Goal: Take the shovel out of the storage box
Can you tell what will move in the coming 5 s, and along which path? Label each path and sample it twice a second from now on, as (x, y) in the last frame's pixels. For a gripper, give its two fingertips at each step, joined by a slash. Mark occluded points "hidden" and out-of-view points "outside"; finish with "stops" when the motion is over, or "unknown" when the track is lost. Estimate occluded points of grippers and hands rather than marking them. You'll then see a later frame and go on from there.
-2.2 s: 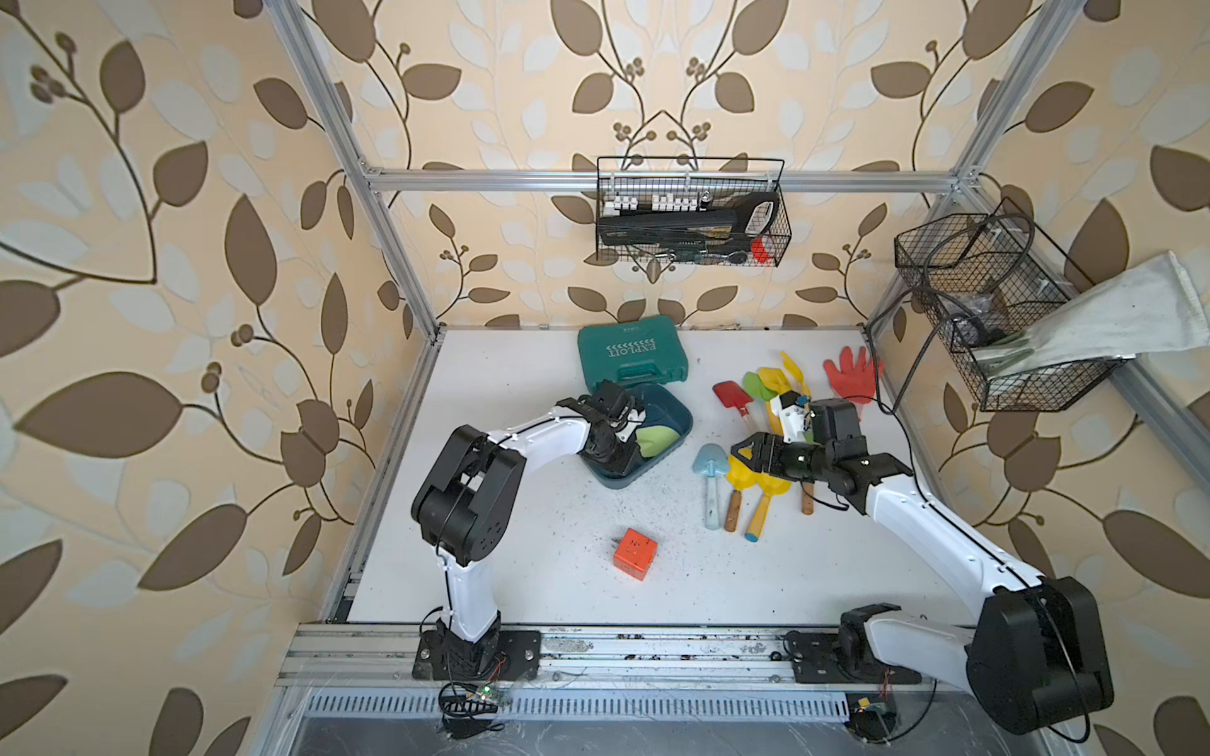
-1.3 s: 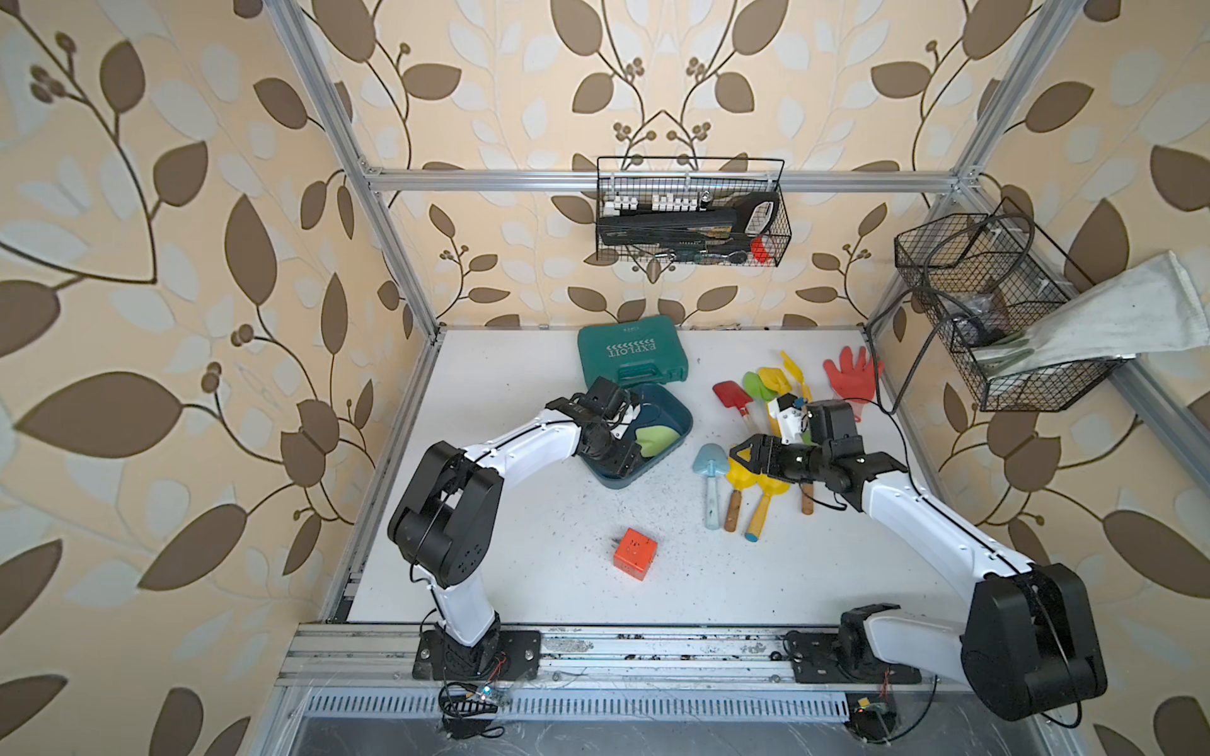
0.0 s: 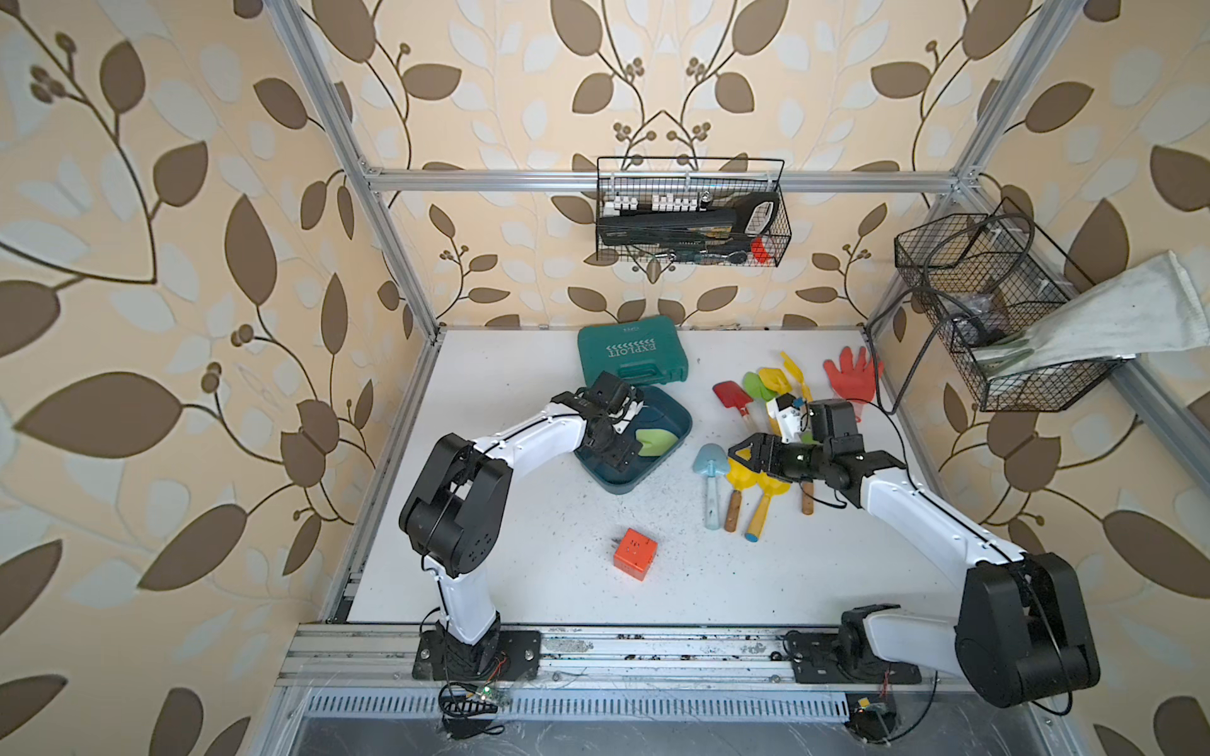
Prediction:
light green shovel with wooden handle: (641, 444) (641, 444) (641, 440) (631, 433) (643, 423) (654, 414) (677, 421) (681, 421) (683, 431) stops
left gripper: (620, 465)/(633, 448) (626, 457)/(639, 442) (616, 455)/(628, 442) (613, 450)/(622, 442) (625, 445)/(635, 441) (637, 440)/(648, 439) (660, 446)/(669, 450) stops
right gripper: (728, 450)/(743, 467) (728, 450)/(743, 467) (728, 450)/(743, 467) (728, 450)/(743, 467) (731, 446)/(748, 467) (735, 441)/(753, 467) (722, 448)/(741, 474) (703, 440)/(722, 471) (692, 423)/(707, 450) stops

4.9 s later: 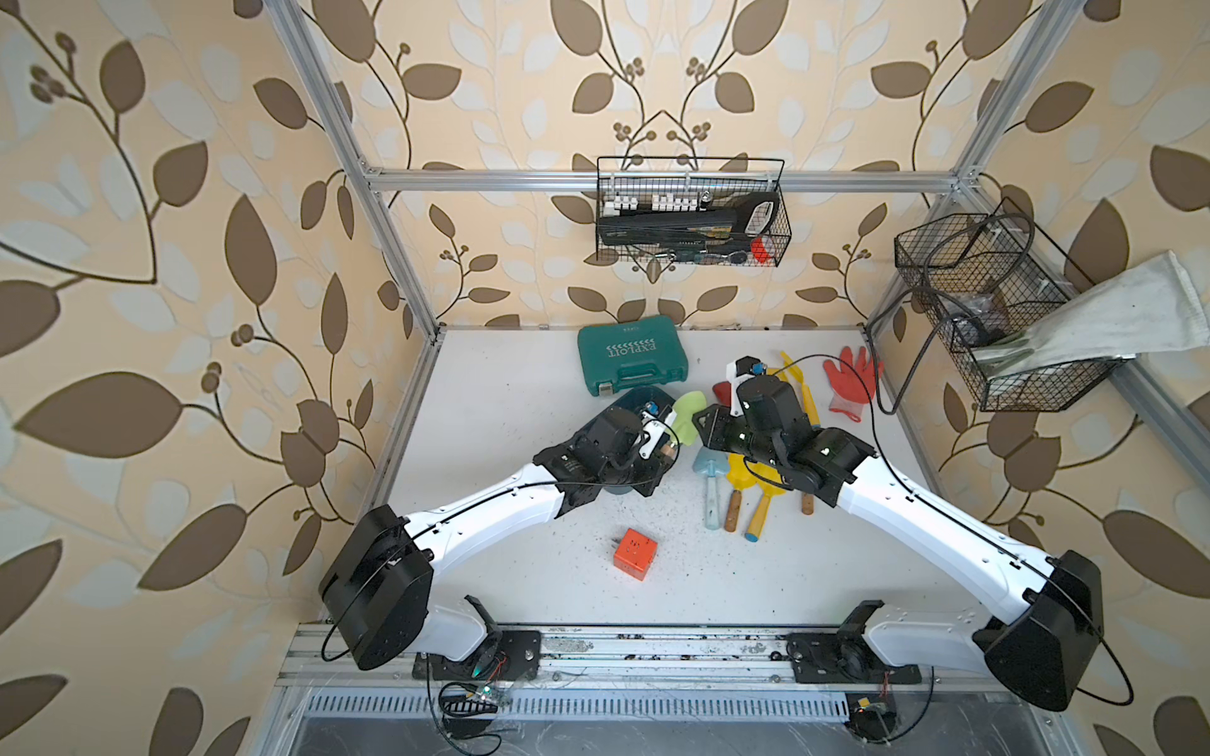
light green shovel with wooden handle: (679, 431) (684, 433) (685, 428) (694, 416) (709, 401) (714, 394) (704, 400) stops
left gripper: (662, 450)/(671, 455) (665, 454)/(675, 459) (667, 454)/(677, 459) (666, 465)/(678, 462) (665, 485)/(681, 468) (662, 496)/(681, 470) (658, 493)/(679, 468) (653, 487)/(672, 462) (636, 476)/(649, 451) (581, 465)/(585, 438) (535, 457)/(531, 429)
right gripper: (692, 416)/(705, 442) (698, 421)/(709, 448) (695, 424)/(706, 447) (702, 410)/(709, 427) (718, 390)/(724, 402) (724, 381)/(731, 390) (715, 387)/(726, 398) (710, 389)/(724, 402) (719, 390)/(732, 406) (748, 411)/(754, 432) (772, 429)/(772, 456)

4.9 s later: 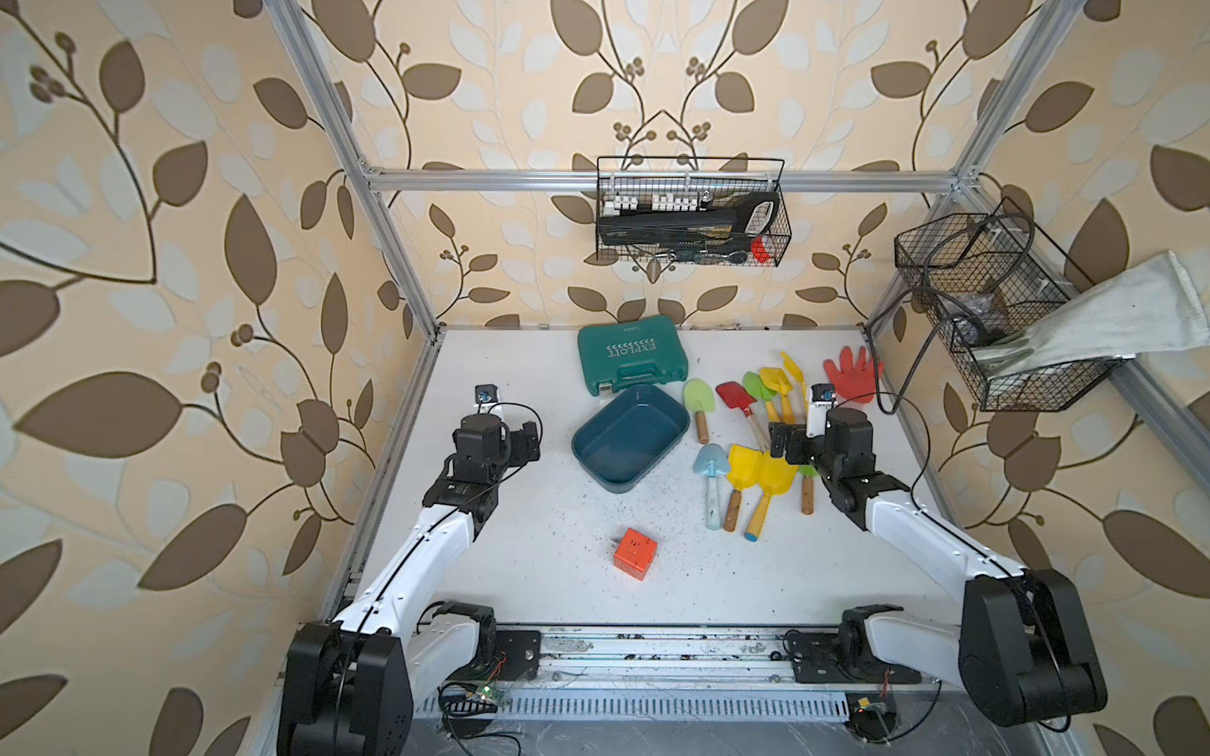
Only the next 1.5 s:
left gripper: (537, 455)/(533, 427) (526, 465)/(522, 437) stops

